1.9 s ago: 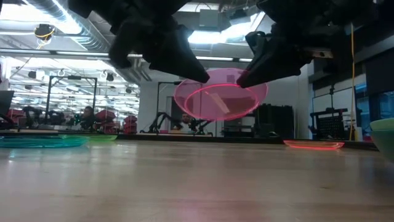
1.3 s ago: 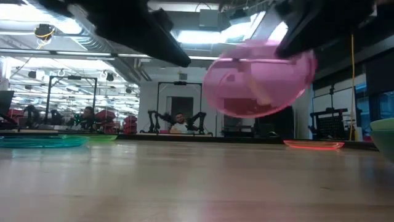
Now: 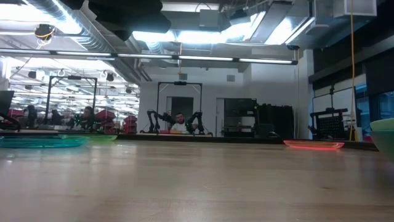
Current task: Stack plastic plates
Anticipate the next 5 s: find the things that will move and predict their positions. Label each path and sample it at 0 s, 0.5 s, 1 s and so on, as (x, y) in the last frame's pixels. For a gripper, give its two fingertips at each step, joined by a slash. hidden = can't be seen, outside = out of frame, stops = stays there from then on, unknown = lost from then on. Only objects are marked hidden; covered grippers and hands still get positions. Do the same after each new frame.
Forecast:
large opaque green plate: (385, 139) (374, 142) (366, 143) (358, 144) (337, 147) (318, 147) (313, 146) stops
robot's left gripper: (168, 28)/(159, 13) (168, 28)/(159, 13) (177, 35)/(171, 22) (192, 50)/(188, 43) (196, 55)/(193, 50) (200, 49)/(198, 43) outside (197, 29)/(195, 24) (191, 61)/(190, 57) (190, 62)/(189, 59) (188, 67)/(187, 64)
robot's right gripper: outside outside outside outside outside/(364, 164) (299, 140)/(286, 136) (284, 76)/(282, 75) (291, 123)/(295, 120) (294, 140)/(299, 136) (298, 149)/(302, 144) (299, 146)/(299, 146)

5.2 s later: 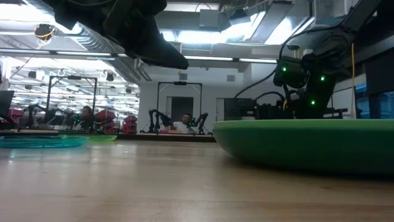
translucent orange plate: hidden hidden (268, 95) (287, 105) hidden hidden hidden hidden hidden hidden hidden
translucent teal plate: (41, 142) (41, 142) (41, 142) (41, 142) (41, 142) (41, 142) (41, 142) (41, 142) (63, 141) (129, 118) (164, 90)
robot's left gripper: (188, 68)/(187, 65) (187, 67)/(185, 64) (186, 66)/(184, 62) (186, 65)/(185, 61) (163, 85)/(160, 80) (77, 119)/(75, 120) (49, 133)/(46, 138) (38, 146)/(35, 151) (53, 145)/(53, 145) (108, 106)/(108, 106) (132, 82)/(132, 82)
robot's right gripper: (297, 146)/(297, 145) (277, 113)/(277, 113) (281, 64)/(280, 64) (318, 89)/(318, 89) (342, 97)/(320, 105) (328, 99)/(309, 105) (323, 99)/(306, 104) (323, 99)/(306, 104) (314, 89)/(298, 97) (275, 54)/(260, 61) (231, 38)/(221, 42)

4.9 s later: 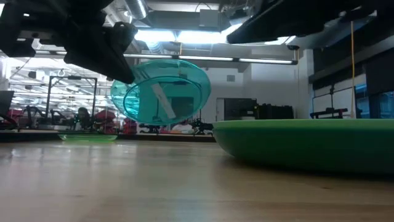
translucent teal plate: (161, 92) (175, 80) (179, 78) (183, 82) (223, 47) (295, 82) hidden hidden hidden hidden hidden
robot's left gripper: (132, 82)/(132, 82) (143, 73)/(143, 73) (144, 73)/(144, 73) (146, 73)/(144, 74) (140, 51)/(130, 55) (137, 58)/(129, 60) (141, 60)/(134, 63) (144, 64)/(136, 67) (145, 80)/(145, 84) (108, 114)/(110, 120) (94, 119)/(99, 124)
robot's right gripper: (240, 36)/(228, 40) (210, 61)/(203, 62) (211, 62)/(205, 63) (210, 66)/(209, 66) (242, 32)/(242, 32) (317, 53)/(317, 53) (318, 95)/(318, 95) (342, 91)/(320, 95) (318, 50)/(298, 61) (311, 52)/(293, 61) (310, 52)/(293, 61)

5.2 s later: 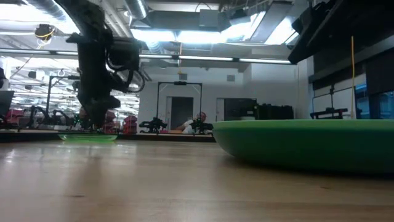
translucent lime green plate: (88, 138) (88, 138) (92, 138) (110, 133) (179, 95) (224, 92) (260, 101) (295, 109) hidden hidden hidden
robot's left gripper: (95, 121)/(99, 127) (96, 135)/(100, 141) (98, 138)/(99, 139) (111, 134)/(111, 134) (168, 93)/(168, 93) (229, 44)/(229, 44) (262, 85)/(262, 85) (257, 94)/(257, 99) (148, 77)/(136, 76) outside outside
robot's right gripper: (308, 53)/(291, 61) (308, 71)/(292, 75) (308, 71)/(292, 76) (306, 70)/(292, 75) (377, 55)/(343, 70) outside outside/(386, 48) outside/(386, 46) outside/(378, 37) outside/(367, 37) (380, 35)/(356, 43)

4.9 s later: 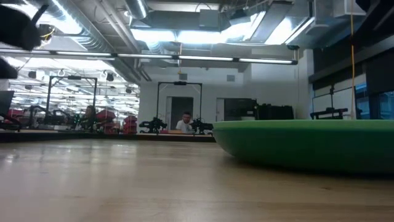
robot's left gripper: outside outside outside outside (47, 100)/(46, 99) (169, 54)/(169, 53) (236, 74)/(237, 73) (243, 91)/(244, 90) (233, 90)/(238, 83) (204, 45)/(202, 39) (168, 61)/(165, 57)
robot's right gripper: (381, 36)/(357, 43) (374, 33)/(352, 40) (373, 33)/(352, 39) (371, 34)/(351, 40) (372, 32)/(351, 39) (375, 35)/(353, 42) (365, 34)/(347, 39) (361, 34)/(345, 39) (361, 32)/(344, 38) (329, 56)/(316, 58) (295, 65)/(290, 70)

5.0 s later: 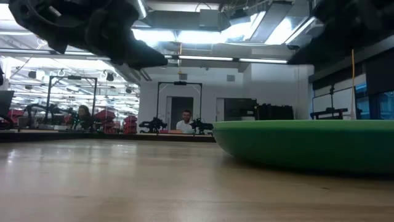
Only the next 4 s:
robot's left gripper: (168, 63)/(164, 59) (146, 67)/(145, 65) (117, 64)/(117, 64) (107, 54)/(107, 54) (103, 57)/(103, 56) stops
robot's right gripper: (294, 61)/(288, 66) (301, 65)/(300, 67) (306, 60)/(306, 60) (304, 69)/(304, 69) stops

